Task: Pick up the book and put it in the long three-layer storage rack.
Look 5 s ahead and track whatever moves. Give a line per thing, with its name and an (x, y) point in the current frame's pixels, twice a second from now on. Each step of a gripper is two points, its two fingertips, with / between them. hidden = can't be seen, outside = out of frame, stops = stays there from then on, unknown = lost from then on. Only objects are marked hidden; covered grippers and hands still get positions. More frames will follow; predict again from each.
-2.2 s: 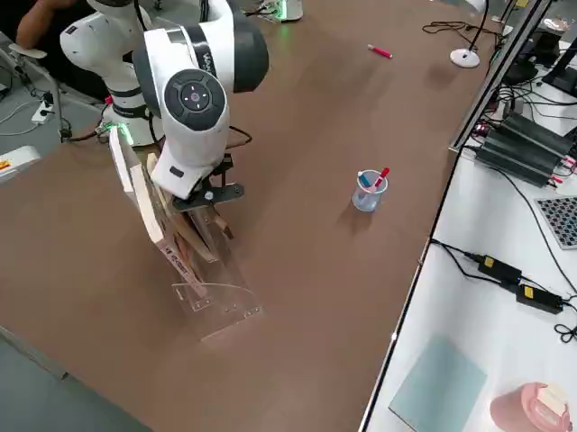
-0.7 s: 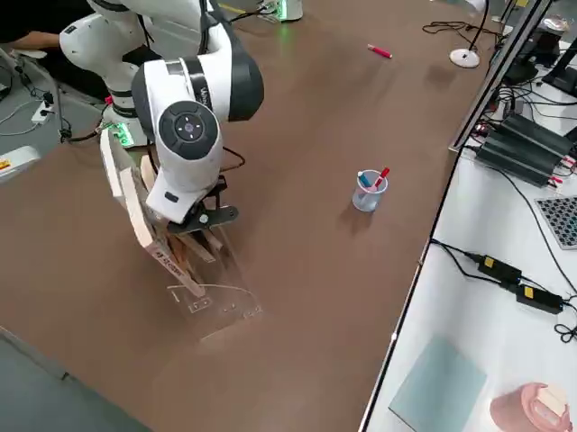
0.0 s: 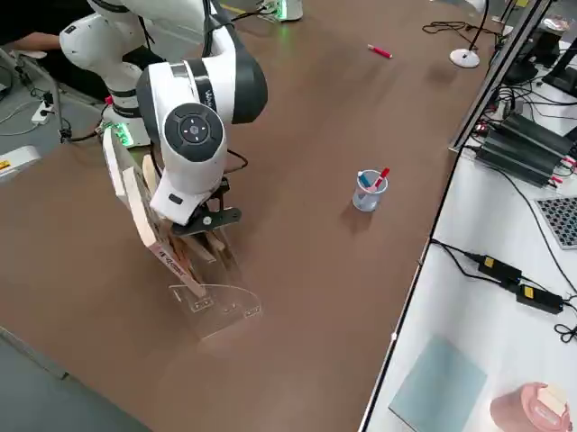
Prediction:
thin book with dark spine: (202, 217) (205, 219) (208, 221) (211, 224) (214, 228) (216, 231) (218, 233) stops
black robot gripper: (191, 219)/(201, 215) (195, 220)/(205, 217) (199, 222)/(209, 218) (202, 225)/(212, 221) (205, 228)/(215, 224) (208, 230)/(218, 226) (210, 231)/(221, 227) (211, 233)/(225, 228) (212, 235)/(229, 229) stops

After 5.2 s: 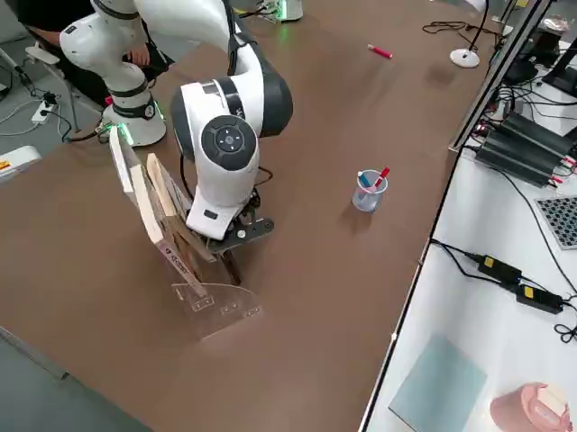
black robot gripper: (210, 236)/(234, 227) (228, 221)/(251, 212) (246, 206)/(269, 197) (283, 200)/(303, 185) (301, 180)/(320, 163) (318, 159)/(337, 141) (314, 142)/(333, 125) (310, 125)/(329, 108) (306, 105)/(325, 89) (304, 78)/(323, 62) (302, 51)/(322, 35)

